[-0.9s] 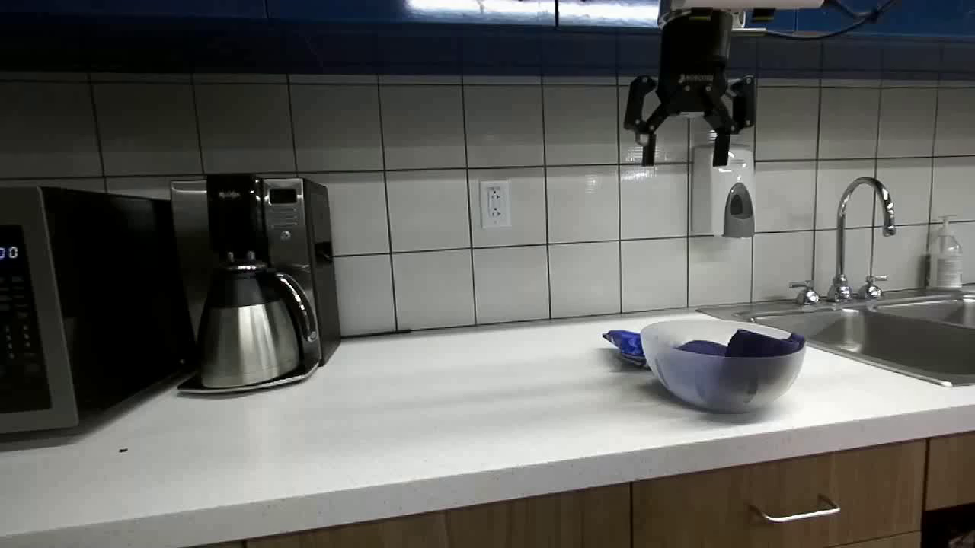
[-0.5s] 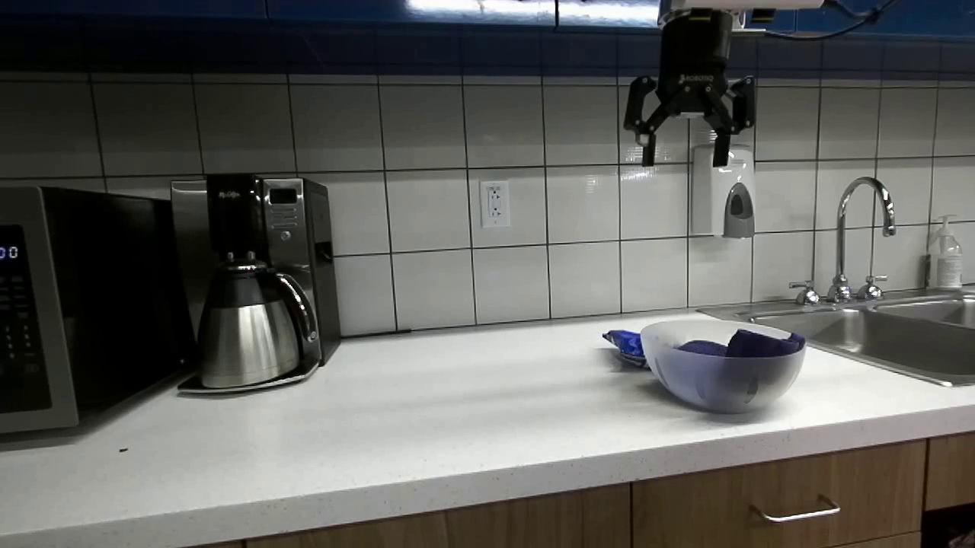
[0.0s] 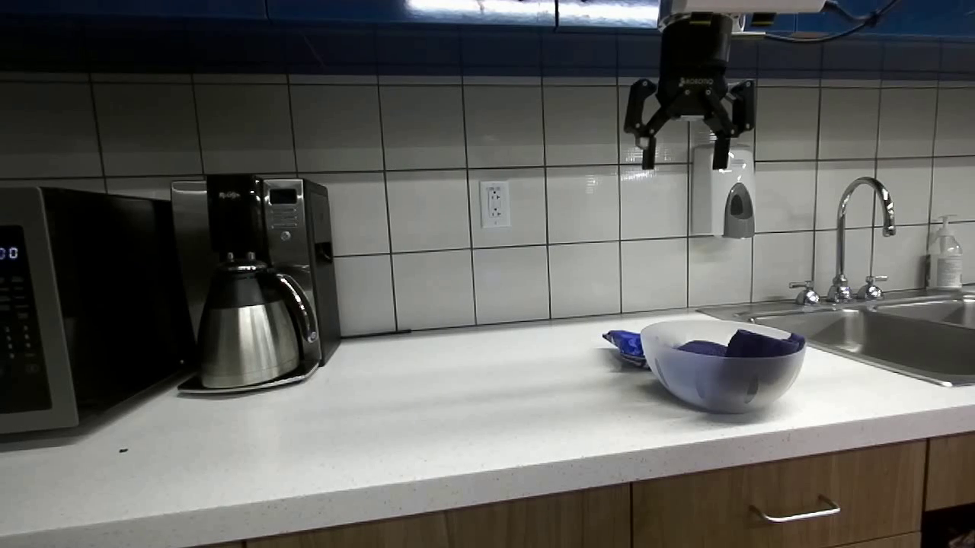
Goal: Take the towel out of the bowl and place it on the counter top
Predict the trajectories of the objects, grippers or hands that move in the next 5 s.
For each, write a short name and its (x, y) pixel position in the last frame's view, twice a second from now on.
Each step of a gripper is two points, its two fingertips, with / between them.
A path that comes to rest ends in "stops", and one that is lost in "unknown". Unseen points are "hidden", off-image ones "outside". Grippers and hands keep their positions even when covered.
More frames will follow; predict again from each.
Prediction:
dark blue towel: (731, 365) (731, 365) (731, 365) (731, 365) (731, 365) (731, 365) (731, 365) (731, 367) (730, 366) (729, 363) (718, 345)
gripper: (716, 169)/(652, 170) (716, 196)/(655, 199) (725, 229)/(663, 232) (749, 261)/(686, 264) (759, 292)/(697, 297) (765, 318)/(706, 324) (777, 348)/(721, 356) (765, 367)/(714, 375) (739, 371)/(720, 374) (729, 368)/(726, 368) (716, 330)/(713, 330)

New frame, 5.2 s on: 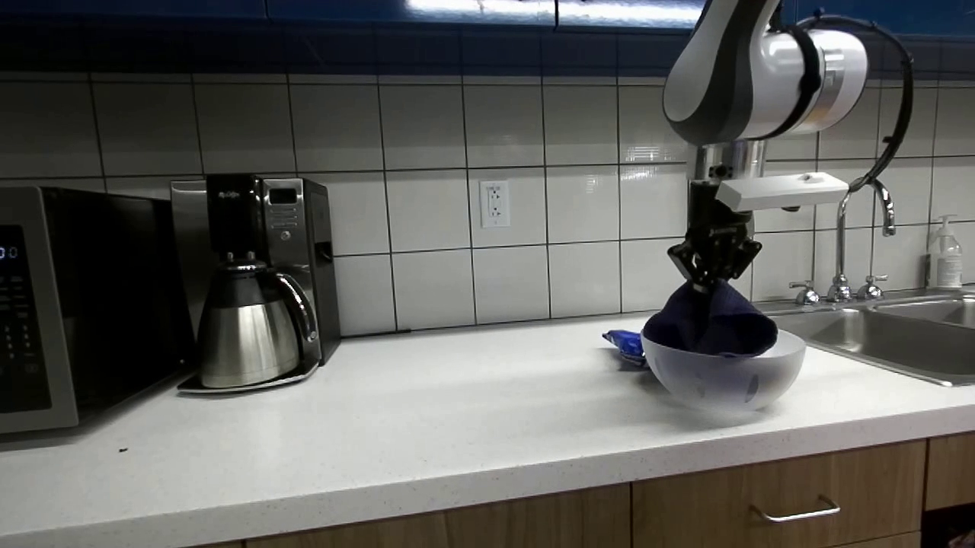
dark blue towel: (711, 335) (707, 298) (737, 269) (801, 254) (889, 250) (881, 272) (859, 298) (856, 318) (852, 337) (851, 352) (852, 358)
gripper: (709, 308)/(706, 308) (702, 254)/(699, 254) (743, 214)/(740, 215) (822, 193)/(819, 194) (909, 187)/(905, 188) (906, 210)/(902, 211) (861, 243)/(857, 243) (845, 272)/(841, 273) (861, 313)/(858, 313) (848, 332)/(845, 332) (860, 338)/(829, 339)

